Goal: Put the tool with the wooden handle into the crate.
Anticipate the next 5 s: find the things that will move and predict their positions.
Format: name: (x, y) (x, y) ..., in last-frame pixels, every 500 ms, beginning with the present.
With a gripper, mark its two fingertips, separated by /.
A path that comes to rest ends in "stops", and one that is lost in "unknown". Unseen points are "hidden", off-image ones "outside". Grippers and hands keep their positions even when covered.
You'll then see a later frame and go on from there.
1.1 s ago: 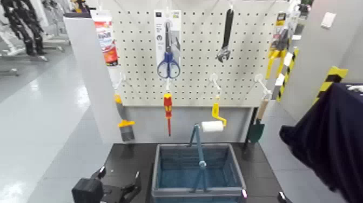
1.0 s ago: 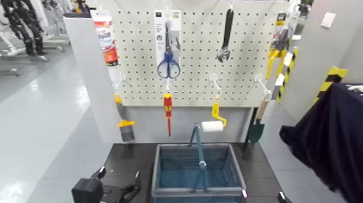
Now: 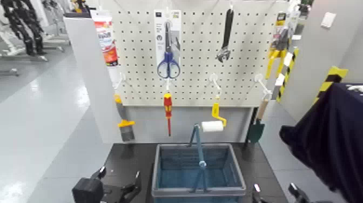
robot's right gripper: (255, 191)/(290, 188) (270, 180)/(302, 173) (281, 166)/(310, 156) (279, 155)/(305, 145) (274, 144)/(297, 134) (270, 136)/(289, 125) (262, 126)/(280, 115) (258, 122)/(275, 111) (256, 116)/(264, 111) (257, 114)/(260, 113) (257, 114)/(259, 113)

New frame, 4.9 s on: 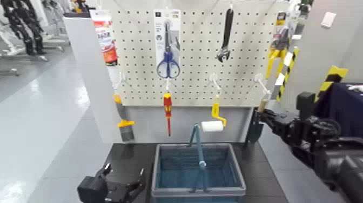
garden trowel with wooden handle: (257, 122) (257, 121) (257, 118) (254, 116) (242, 128) (227, 143) (217, 154) (213, 165) (211, 176) (209, 182) (207, 183)
robot's right gripper: (257, 114)/(259, 112) (257, 112)/(259, 110) (258, 109)/(261, 107) (257, 104)/(259, 103) (248, 111)/(251, 110) (229, 131)/(232, 130) (217, 144)/(219, 143) (210, 148)/(214, 148) (207, 149)/(222, 144) (218, 144)/(242, 136) (230, 149)/(260, 139)

